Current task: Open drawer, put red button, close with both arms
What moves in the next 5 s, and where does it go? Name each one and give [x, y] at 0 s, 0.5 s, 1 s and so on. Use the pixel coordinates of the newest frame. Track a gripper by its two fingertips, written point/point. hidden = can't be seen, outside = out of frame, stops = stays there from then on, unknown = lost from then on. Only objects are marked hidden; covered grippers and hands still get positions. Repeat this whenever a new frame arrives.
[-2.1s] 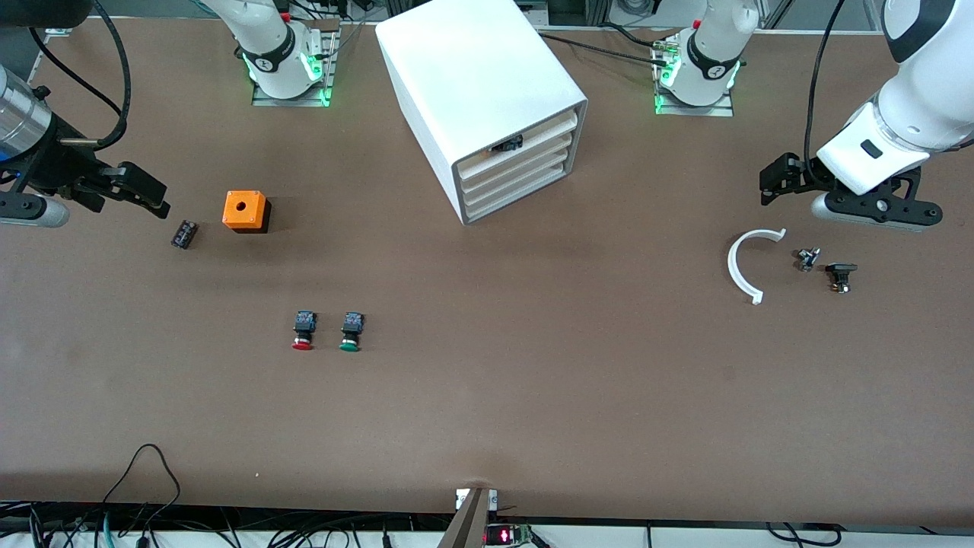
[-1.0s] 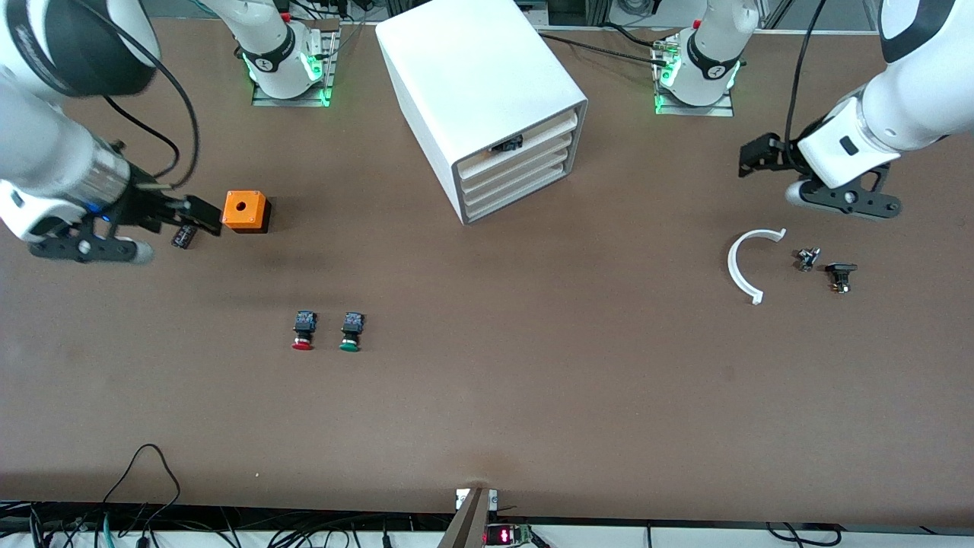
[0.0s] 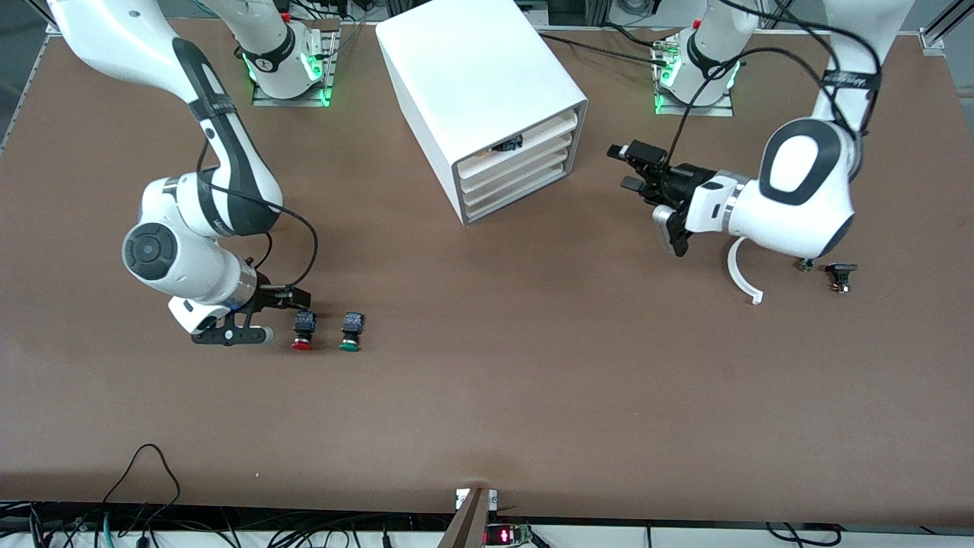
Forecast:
red push button: [304, 330] [304, 330] [304, 330] [306, 330] [311, 324] [316, 318] [321, 312] [386, 273] [448, 240] [498, 229] [547, 218]
white drawer: [495, 132] [495, 132] [495, 132] [495, 132] [505, 147] [515, 162] [526, 177] [534, 189] [539, 198] stops
robot's left gripper: [608, 152]/[620, 181] [571, 155]/[573, 180] [552, 151]/[552, 167] [543, 149]/[542, 158] [538, 147]/[538, 150] [545, 159]/[544, 163] [571, 191]/[571, 194] [582, 216]/[582, 219] [591, 220]/[592, 229] [630, 215]/[649, 232] [671, 226]/[710, 236]
robot's right gripper: [260, 307]/[303, 307] [282, 318]/[321, 318] [287, 321]/[322, 321] [298, 322]/[314, 322] [293, 323]/[310, 323] [282, 313]/[300, 316] [316, 292]/[334, 301] [395, 251]/[411, 264] [459, 220]/[472, 236] [531, 201]/[541, 217] [555, 206]/[563, 222]

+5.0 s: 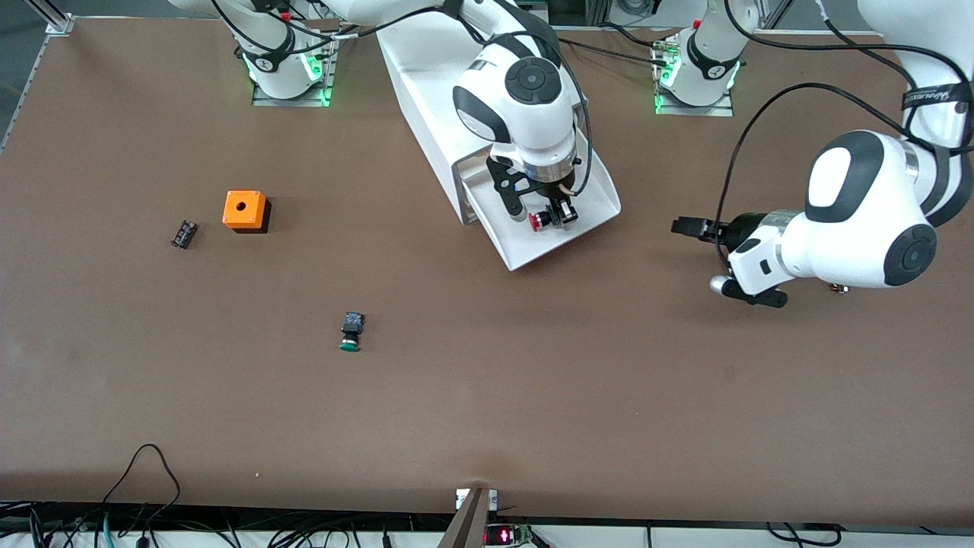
red push button: [549, 218] [552, 221] [552, 224] [552, 224] [552, 224] [552, 224] [551, 222] [531, 197] [519, 175] [513, 167] hidden
white drawer: [539, 198] [539, 198] [539, 198] [539, 198] [539, 198] [539, 198] [537, 196] [518, 171] [505, 149] [497, 136] [495, 132]
robot's left gripper: [675, 227]/[714, 237] [714, 245]/[764, 258] [717, 255]/[768, 260] [699, 275]/[745, 266] [642, 285]/[682, 271] [587, 276]/[621, 259] [558, 252]/[591, 236] [533, 229]/[569, 214] [519, 209]/[556, 197] [510, 194]/[548, 183] [508, 186]/[545, 176]
robot's right gripper: [555, 206]/[563, 222] [558, 210]/[565, 225] [550, 203]/[566, 237] [502, 231]/[526, 267] [407, 262]/[443, 293] [298, 282]/[340, 308] [214, 272]/[261, 288] [152, 250]/[205, 258] [133, 210]/[188, 217] [132, 211]/[187, 217] [124, 213]/[180, 220]

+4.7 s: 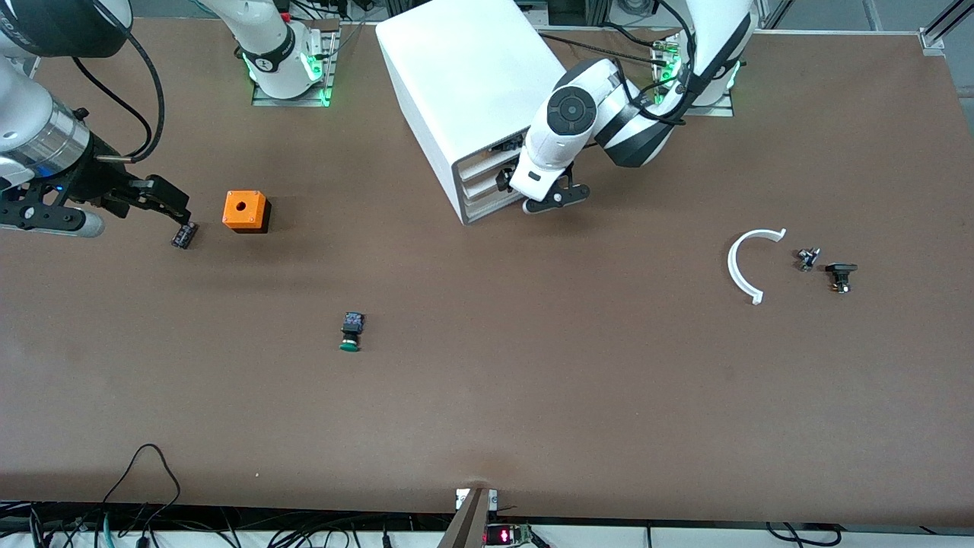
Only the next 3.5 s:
robot's left gripper: [509, 188]/[546, 178] [507, 185]/[545, 175] [506, 184]/[544, 173] [551, 205]/[595, 197] [628, 215]/[680, 217] [742, 220]/[801, 232] [785, 214]/[846, 228] [782, 201]/[842, 212]

